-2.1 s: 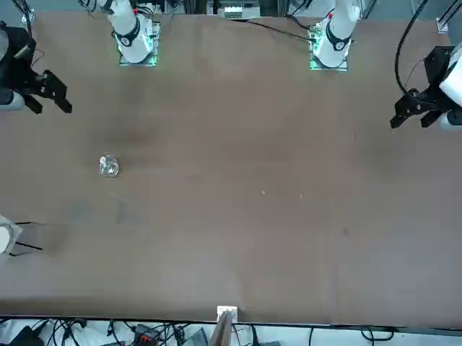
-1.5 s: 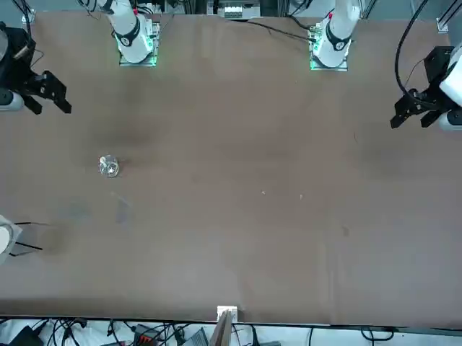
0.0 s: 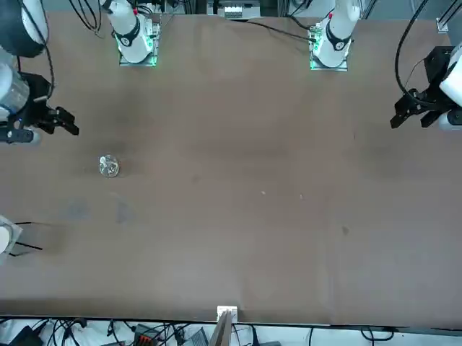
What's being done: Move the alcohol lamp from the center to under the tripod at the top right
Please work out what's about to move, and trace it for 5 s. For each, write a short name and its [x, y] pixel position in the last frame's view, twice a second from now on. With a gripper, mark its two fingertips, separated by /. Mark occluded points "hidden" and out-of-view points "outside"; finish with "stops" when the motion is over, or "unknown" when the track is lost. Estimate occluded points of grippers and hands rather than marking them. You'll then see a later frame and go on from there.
glass alcohol lamp: [109, 167] [109, 167] [109, 167] [109, 167] [109, 167] [109, 167] [109, 167] [109, 167] [109, 167] [108, 167] [89, 173]
left gripper: [77, 134]/[52, 133] [85, 140]/[61, 139] [92, 146]/[71, 144] [96, 151]/[76, 151] [103, 158]/[85, 157] [111, 162]/[94, 162] [114, 164]/[98, 163] [114, 164]/[99, 164] [112, 164]/[101, 165] [109, 165]/[101, 165] [90, 170]/[82, 171]

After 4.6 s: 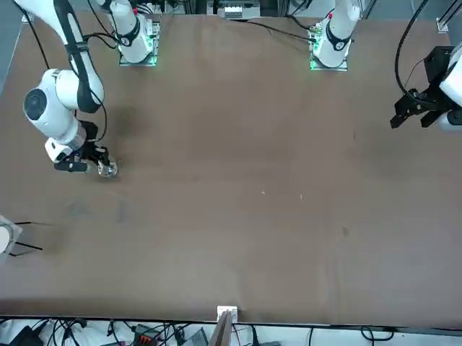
glass alcohol lamp: [108, 167] [83, 175] [62, 187] [48, 200] [43, 207] [44, 213] [43, 214] stops
left gripper: [108, 165]/[100, 166] [84, 172]/[77, 173] [63, 184]/[57, 185] [48, 198]/[43, 198] [43, 205]/[38, 207] [44, 211]/[39, 213] [46, 208]/[40, 210] [48, 205]/[42, 207] [52, 203]/[45, 205] [57, 201]/[50, 204] [62, 200]/[55, 202]

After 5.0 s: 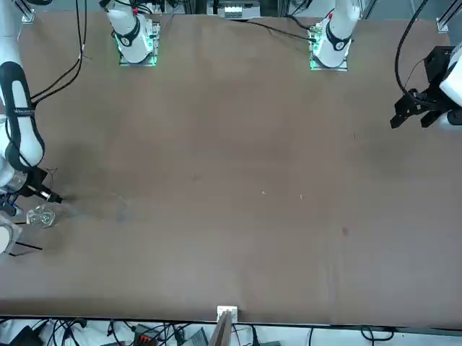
glass alcohol lamp: [42, 217] [40, 219] [39, 222] [36, 227] [33, 232] [30, 235] [28, 238] stops
left gripper: [62, 200]/[55, 202] [60, 205]/[53, 208] [57, 211]/[51, 213] [54, 219]/[48, 221] [51, 226]/[44, 228] [47, 229]/[41, 231] [44, 231]/[38, 232] [42, 233]/[36, 234] [45, 233]/[39, 234] [54, 227]/[47, 228] [55, 200]/[45, 200]

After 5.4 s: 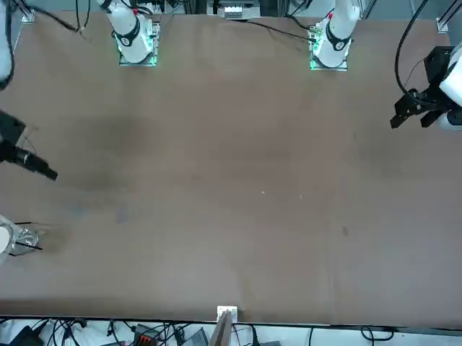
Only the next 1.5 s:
left gripper: [56, 178]/[43, 173] [74, 145]/[46, 142] [79, 120]/[51, 120] [71, 111]/[41, 112]

